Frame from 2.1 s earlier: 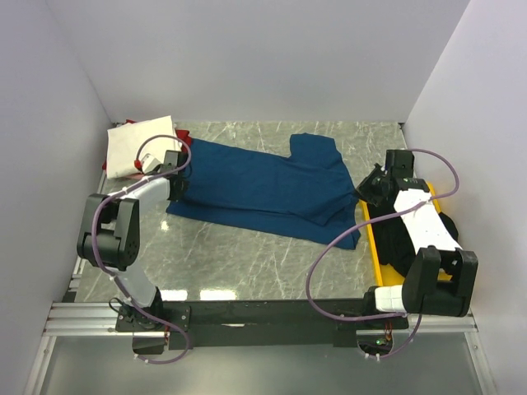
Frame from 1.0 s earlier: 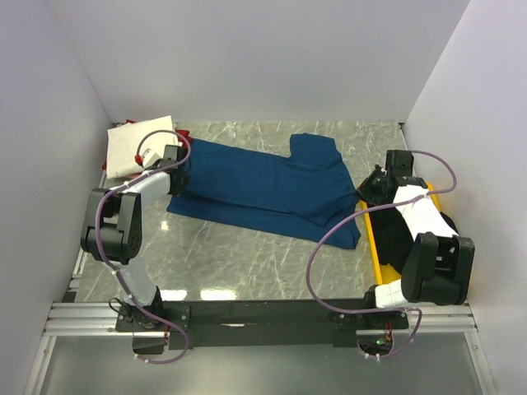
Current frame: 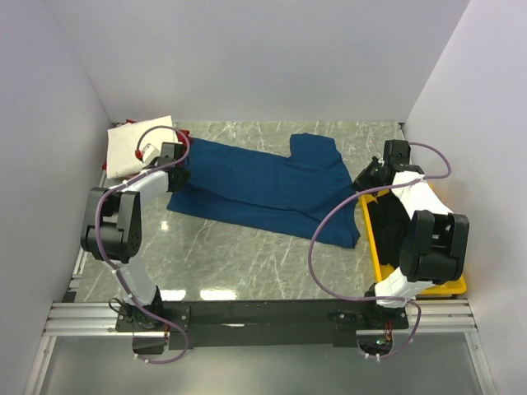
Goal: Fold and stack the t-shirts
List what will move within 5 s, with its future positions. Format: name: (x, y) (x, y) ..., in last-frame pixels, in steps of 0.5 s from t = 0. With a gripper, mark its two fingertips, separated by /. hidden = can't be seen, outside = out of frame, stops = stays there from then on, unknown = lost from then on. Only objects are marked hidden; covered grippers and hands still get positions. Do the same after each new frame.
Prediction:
robot's left gripper: (178, 184)/(183, 178) (174, 191)/(186, 177) (176, 192)/(187, 178) (177, 193)/(188, 180) (177, 193)/(188, 179) (178, 192)/(188, 179) (179, 192)/(189, 179) (171, 206)/(181, 192) (168, 214)/(176, 201) (171, 206)/(171, 206) (168, 209)/(168, 209)
robot's right gripper: (351, 187)/(351, 187) (350, 186)/(352, 188) (332, 200)/(340, 206) (320, 212)/(327, 217) (321, 218)/(321, 218) (309, 185)/(309, 185) (292, 183)/(298, 185) (310, 189)/(319, 193) (327, 222)/(335, 227) (333, 234)/(343, 242) (334, 243)/(343, 252)

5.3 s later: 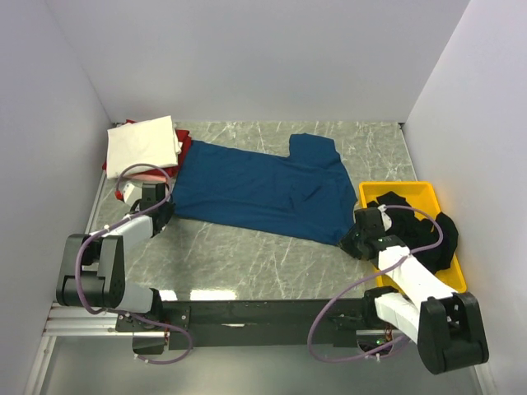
blue t-shirt: (270, 191) (266, 196) (266, 215) (267, 227) stops
robot's left gripper: (168, 210)/(168, 210) (162, 214)/(162, 214) (155, 232)/(155, 232) (145, 215)/(154, 199) (174, 168)/(185, 160) (182, 160)/(192, 154) (189, 165)/(194, 162) (187, 166)/(195, 161) (185, 167)/(194, 161) (185, 167)/(194, 162) (187, 169)/(192, 166)
robot's right gripper: (339, 243)/(342, 245) (344, 238)/(344, 238) (350, 257)/(350, 257) (339, 229)/(355, 243) (330, 171)/(343, 178) (330, 162)/(341, 168) (332, 157)/(343, 163) (333, 159)/(344, 164) (331, 159)/(343, 164) (331, 159)/(342, 164) (331, 165)/(342, 170)

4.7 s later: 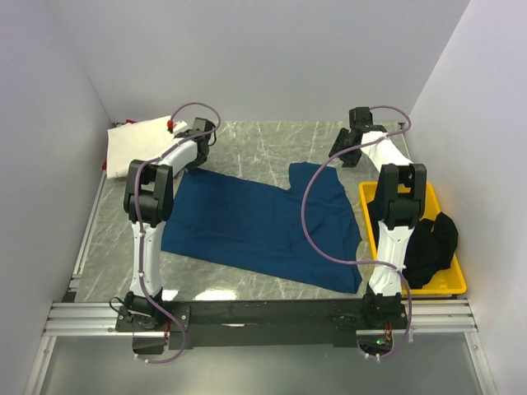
blue t-shirt: (267, 227) (267, 227) (267, 227) (266, 226) (265, 220) (263, 220) (260, 223) (257, 228) (256, 231) stops
robot's left gripper: (186, 169)/(193, 165) (188, 168)/(190, 167) (188, 167)/(188, 167) (188, 167)/(188, 167) (186, 161)/(186, 161) (188, 159)/(188, 159) (184, 162)/(184, 162) (177, 175)/(177, 175) (171, 175)/(171, 175) (172, 185)/(172, 185) (170, 193)/(170, 193)
robot's right gripper: (331, 160)/(342, 166) (331, 165)/(343, 171) (330, 167)/(340, 172) (333, 170)/(333, 170) (336, 155)/(336, 155) (341, 155)/(341, 155) (333, 187)/(333, 187) (334, 213)/(334, 213) (337, 226)/(337, 226) (337, 236)/(337, 236) (337, 245)/(337, 245)

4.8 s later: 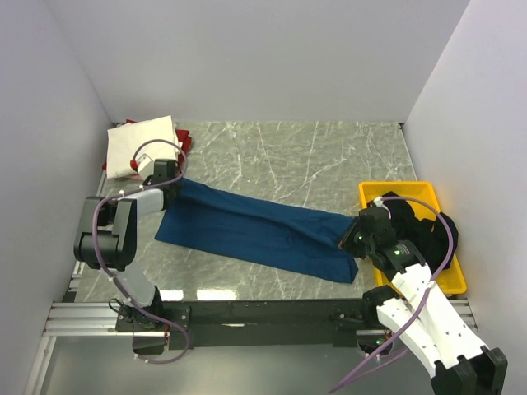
robot's left gripper: (171, 191)/(171, 191) (169, 193)/(169, 193) (164, 205)/(170, 198) (186, 188)/(192, 183) (195, 197)/(201, 192) (195, 199)/(200, 195) (194, 202)/(199, 198) (194, 202)/(199, 199) (193, 204)/(198, 200) (193, 205)/(197, 202) (200, 209)/(209, 204)
robot's right gripper: (336, 242)/(336, 242) (338, 246)/(338, 246) (335, 251)/(338, 253) (325, 235)/(334, 241) (318, 222)/(330, 228) (310, 219)/(321, 224) (312, 224)/(312, 224) (297, 229)/(297, 229) (280, 248)/(280, 248) (270, 250)/(271, 250) (294, 240)/(296, 241)

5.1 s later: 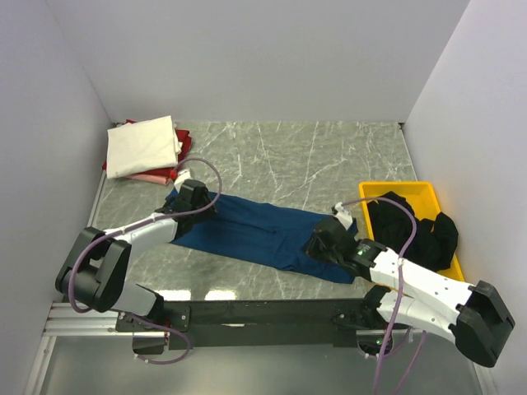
blue t-shirt: (260, 235) (261, 231) (261, 227) (260, 224) (257, 237) (254, 238) (253, 236) (252, 235) (244, 214) (238, 203) (237, 202)
robot's left gripper: (205, 211)/(215, 207) (209, 218)/(218, 214) (214, 226)/(221, 224) (219, 239)/(226, 237) (246, 266)/(254, 262) (248, 194)/(264, 191) (269, 173)/(284, 179) (271, 172)/(283, 176) (244, 151)/(246, 151) (216, 141)/(232, 132) (203, 146)/(222, 137)
robot's right gripper: (303, 249)/(306, 250) (310, 261)/(313, 263) (319, 241)/(325, 246) (305, 205)/(311, 209) (295, 181)/(301, 184) (306, 172)/(315, 175) (312, 203)/(321, 206) (319, 203)/(327, 207) (309, 153)/(327, 161) (296, 194)/(315, 200) (271, 246)/(289, 248)

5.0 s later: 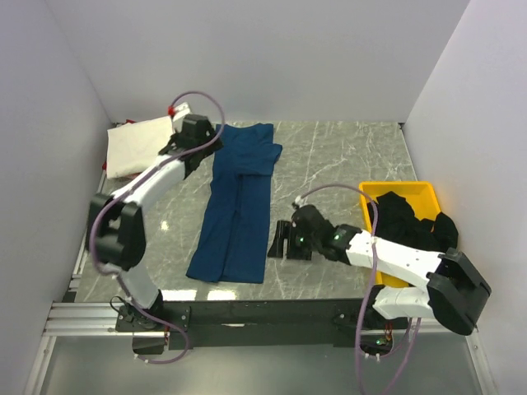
blue t-shirt: (237, 202) (237, 202) (239, 203) (247, 207) (248, 209) (249, 209) (249, 209) (250, 211) stops
robot's left gripper: (199, 151)/(218, 142) (191, 216)/(208, 205) (195, 220)/(211, 210) (209, 234)/(223, 226) (210, 262)/(222, 256) (202, 257)/(215, 249) (198, 253)/(211, 245) (203, 261)/(216, 254) (208, 270)/(222, 264) (212, 272)/(226, 267) (217, 274)/(229, 269)
robot's right gripper: (269, 254)/(286, 256) (259, 279)/(272, 280) (262, 280)/(262, 280) (286, 284)/(286, 284) (285, 285)/(293, 285) (243, 283)/(251, 281) (241, 289)/(251, 285) (251, 292)/(251, 292) (255, 293)/(255, 293) (264, 294)/(264, 294) (264, 295)/(264, 295)

